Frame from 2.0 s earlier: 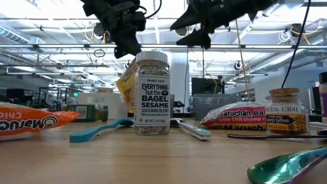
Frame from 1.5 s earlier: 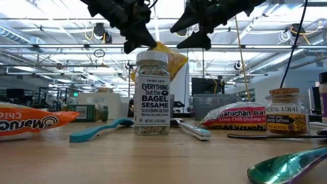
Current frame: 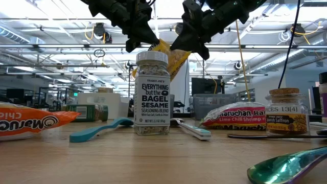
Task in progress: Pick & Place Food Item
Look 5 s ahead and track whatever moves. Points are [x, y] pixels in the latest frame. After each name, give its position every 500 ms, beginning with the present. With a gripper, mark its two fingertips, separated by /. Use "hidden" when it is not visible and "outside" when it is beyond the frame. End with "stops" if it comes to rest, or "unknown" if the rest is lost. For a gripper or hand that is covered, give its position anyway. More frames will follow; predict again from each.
yellow ramen packet: [161, 65] [161, 65] [166, 63] [178, 56] [191, 49] [201, 48] [206, 55] [208, 69] [211, 80] [212, 87] [215, 89]
robot's left gripper: [158, 42]/[158, 42] [158, 42]/[158, 42] [157, 44]/[158, 42] [155, 44]/[157, 34] [150, 28]/[150, 17] [148, 27]/[148, 16] [148, 27]/[148, 16] [146, 29]/[146, 18] stops
robot's right gripper: [172, 50]/[173, 54] [173, 52]/[173, 52] [173, 53]/[173, 53] [174, 50]/[174, 50] [195, 36]/[195, 36] [204, 31]/[204, 31] [206, 42]/[206, 42] [211, 52]/[211, 52] [213, 68]/[213, 68] [213, 76]/[213, 76] [217, 78]/[217, 78]

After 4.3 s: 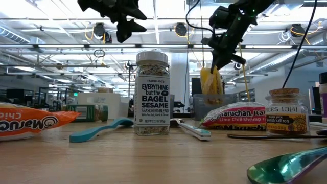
yellow ramen packet: [212, 86] [214, 88] [216, 90] [218, 93] [218, 95] [218, 97] stops
robot's left gripper: [145, 30]/[145, 19] [145, 31]/[145, 19] [145, 31]/[145, 19] [145, 31]/[145, 19] [145, 31]/[145, 20] [145, 31]/[145, 20] [145, 31]/[146, 20] [145, 32]/[146, 21] [146, 32]/[146, 21] [143, 30]/[143, 19] [120, 10]/outside
robot's right gripper: [212, 73]/[212, 73] [216, 78]/[216, 78] [218, 79]/[218, 79] [219, 78]/[219, 78] [219, 85]/[219, 85] [220, 85]/[220, 85] [224, 89]/[224, 89] [221, 88]/[222, 88] [219, 77]/[223, 79] [192, 38]/[194, 45] [176, 12]/[177, 21]

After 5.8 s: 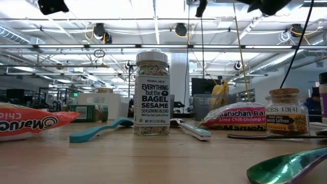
green spice jar: [85, 113] [85, 113] [85, 113] [85, 113] [85, 113] [85, 113] [85, 113] [85, 113] [90, 110] [105, 90] [124, 53]
robot's left gripper: [69, 13]/[67, 0] [70, 35]/[69, 29] [50, 44]/[44, 32] [37, 70]/[31, 54] [33, 83]/[23, 68] [54, 93]/[51, 85] [67, 107]/[65, 107] [73, 114]/[71, 115] [73, 114]/[72, 115] [103, 86]/[104, 82] [142, 24]/[144, 12]
robot's right gripper: outside outside outside outside outside outside/[169, 4] outside/[170, 7] [169, 2]/[171, 10] [169, 3]/[171, 11] [169, 2]/[171, 10] outside/[169, 0]

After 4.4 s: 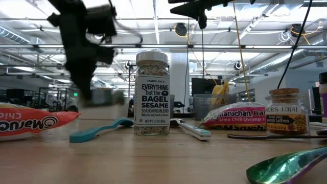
green spice jar: [101, 98] [120, 61] [140, 24] [151, 2] hidden hidden hidden hidden hidden hidden hidden
robot's left gripper: [90, 100]/[91, 97] [137, 32]/[139, 22] [149, 15]/[150, 2] outside outside outside outside outside outside outside [170, 1]/outside
robot's right gripper: [169, 2]/[171, 11] outside outside outside outside outside outside outside outside outside outside

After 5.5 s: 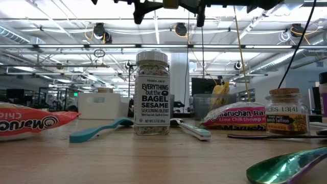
robot's left gripper: [164, 3]/outside outside outside outside outside outside outside outside outside [160, 3]/outside outside

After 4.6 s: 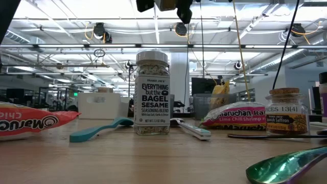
green spice jar: [165, 1] [165, 1] [165, 1] [165, 1] [148, 5] [126, 27] [117, 44] [106, 61] [95, 78] [112, 72] [120, 71]
robot's left gripper: [160, 1]/outside outside outside outside [146, 2]/outside [125, 26]/[125, 18] [116, 43]/[117, 36] [103, 61]/[106, 56] [95, 75]/[101, 71] [116, 64]/[118, 61] [125, 68]/[125, 66]
robot's right gripper: outside outside outside outside outside/[162, 4] outside/[162, 6] outside/[165, 14] outside/[165, 15] [164, 0]/[164, 16] stops

